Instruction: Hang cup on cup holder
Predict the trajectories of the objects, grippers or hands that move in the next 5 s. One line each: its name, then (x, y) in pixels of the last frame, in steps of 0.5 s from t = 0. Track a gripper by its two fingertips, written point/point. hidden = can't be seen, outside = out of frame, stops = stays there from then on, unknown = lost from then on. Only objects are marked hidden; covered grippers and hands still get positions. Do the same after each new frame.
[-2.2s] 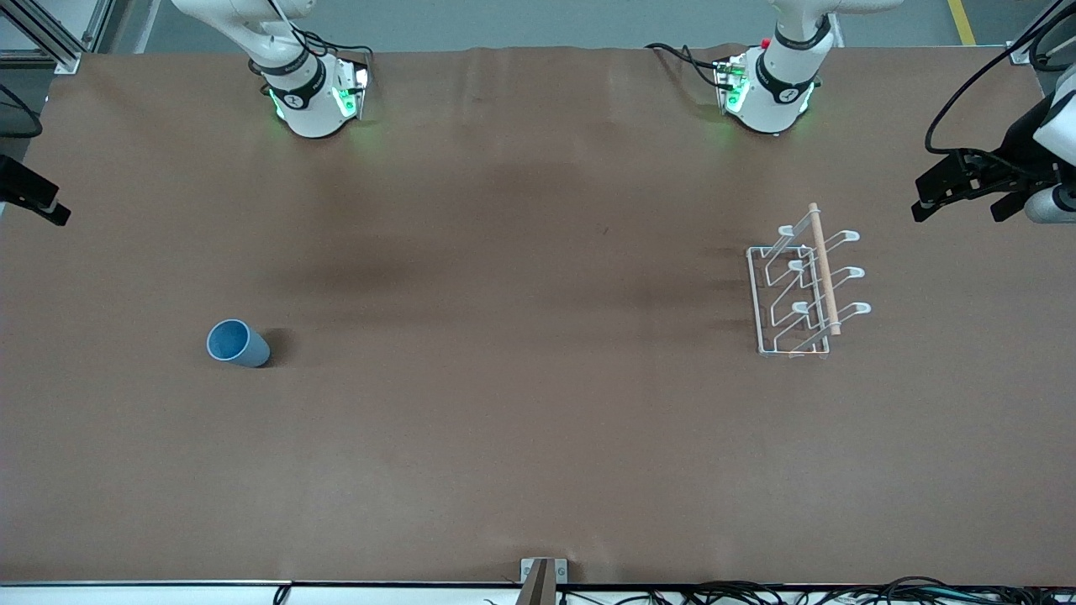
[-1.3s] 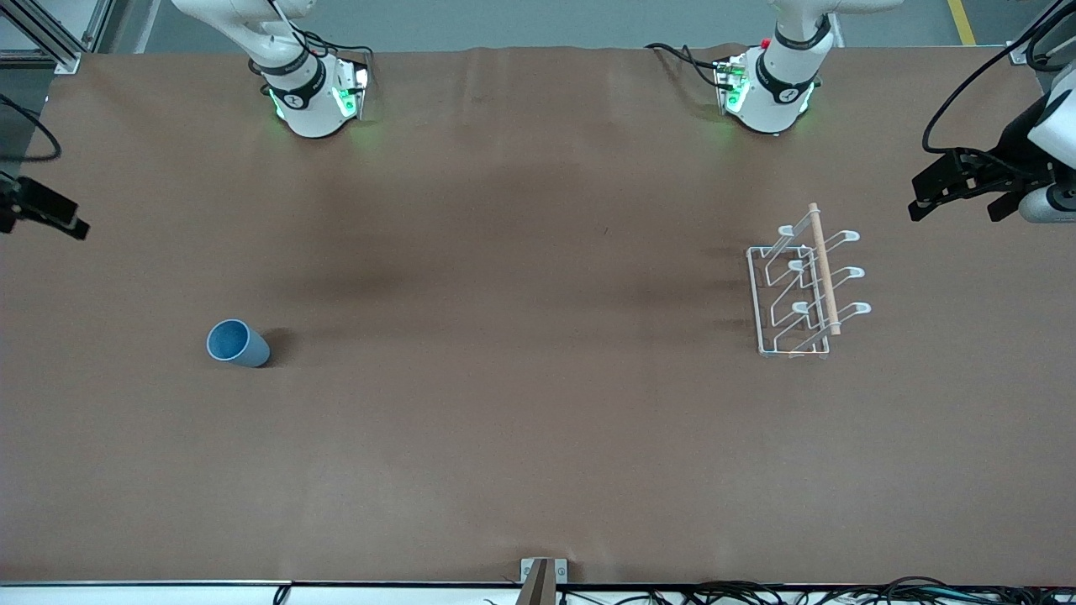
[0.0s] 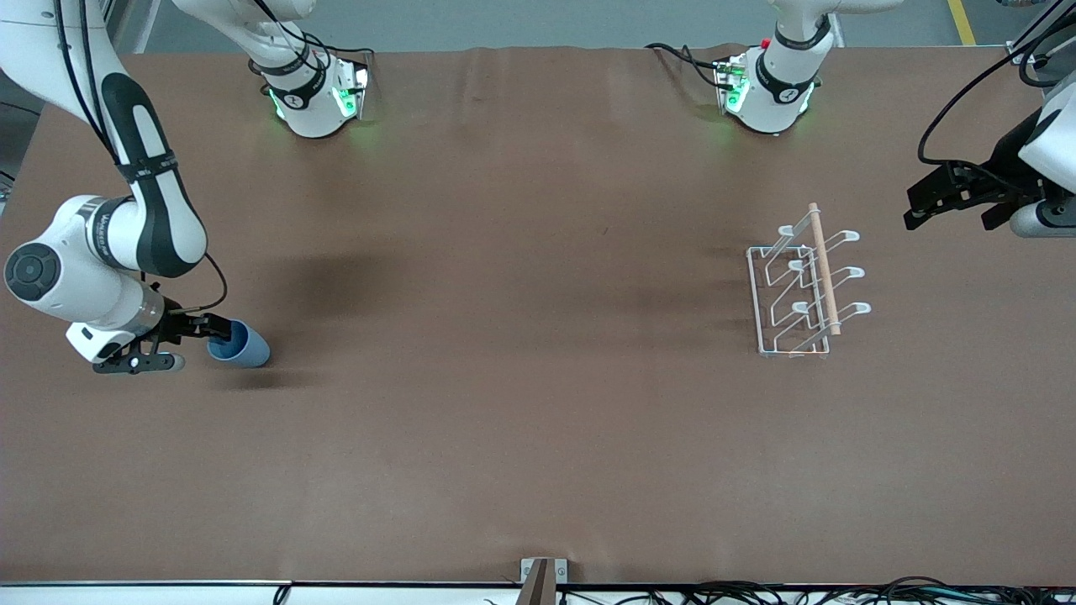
blue cup: (239, 343) (238, 342) (237, 341) (233, 339) (315, 302) (425, 244) (486, 213) (502, 208) (519, 203) (525, 202) (528, 203)
robot's left gripper: (911, 224)/(983, 224) (908, 227)/(980, 227) (905, 228)/(977, 228) (901, 230)/(972, 230) (905, 217)/(979, 243) (803, 185)/(858, 233) (667, 161)/(700, 218) (597, 143)/(621, 203) (547, 159)/(567, 217) (525, 177)/(543, 232) (526, 187)/(541, 229)
robot's right gripper: (178, 339)/(225, 336) (207, 342)/(235, 340) (218, 343)/(220, 343) (182, 346)/(184, 346) (309, 306)/(311, 305) (414, 256)/(415, 255) (489, 204)/(490, 203) (502, 206)/(503, 205) (513, 208)/(514, 207) stops

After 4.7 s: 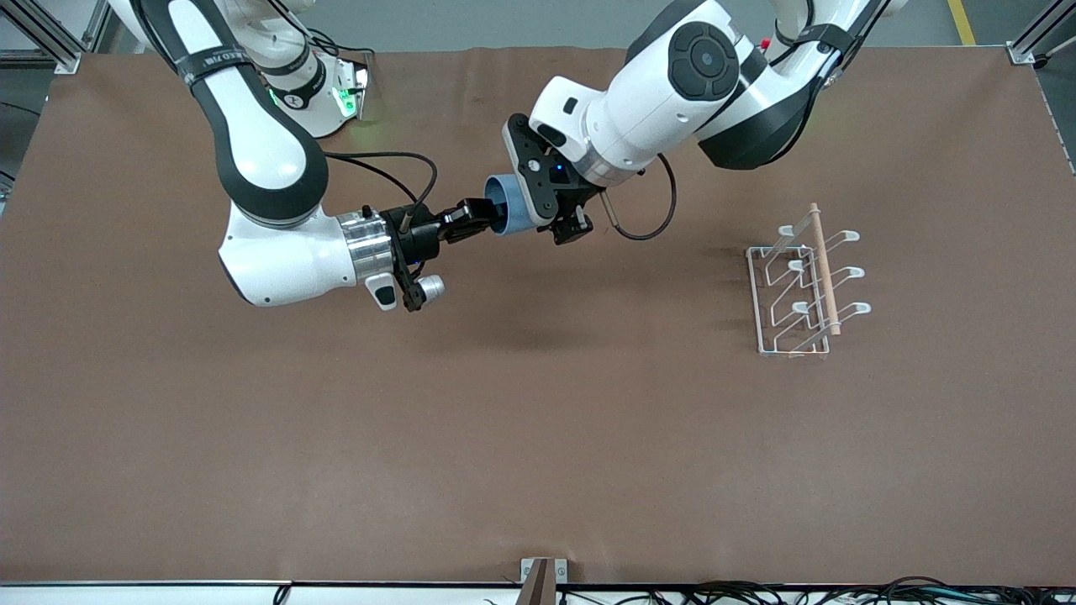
blue cup: (526, 202) (529, 205) (580, 219) (699, 227) (780, 250) (798, 277) (803, 291) (801, 302) (794, 311) (787, 319) (785, 321)
robot's left gripper: (526, 186)/(540, 229) (528, 188)/(542, 231) (579, 198)/(596, 239) (707, 193)/(728, 232) (803, 230)/(811, 272) (826, 259)/(824, 299) (836, 278)/(834, 317) (836, 282)/(836, 319) (829, 264)/(838, 313) (826, 270)/(855, 309) (809, 289)/(866, 308)
robot's right gripper: (518, 207)/(519, 206) (516, 209)/(521, 206) (421, 240)/(446, 227) (237, 293)/(283, 294) (92, 322)/(154, 329) (13, 244)/(82, 254) (18, 239)/(87, 249) (17, 242)/(88, 246) (0, 248)/(77, 244) stops

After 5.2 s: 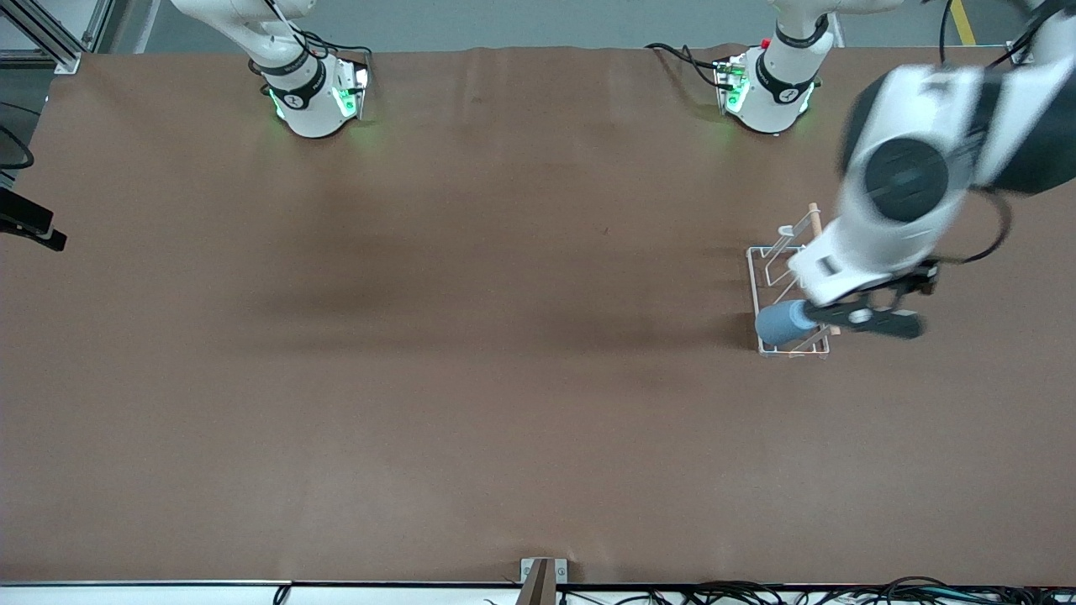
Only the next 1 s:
robot's left gripper: (827, 278)/(897, 289) (887, 229)/(957, 231) (934, 203)/(1009, 198)

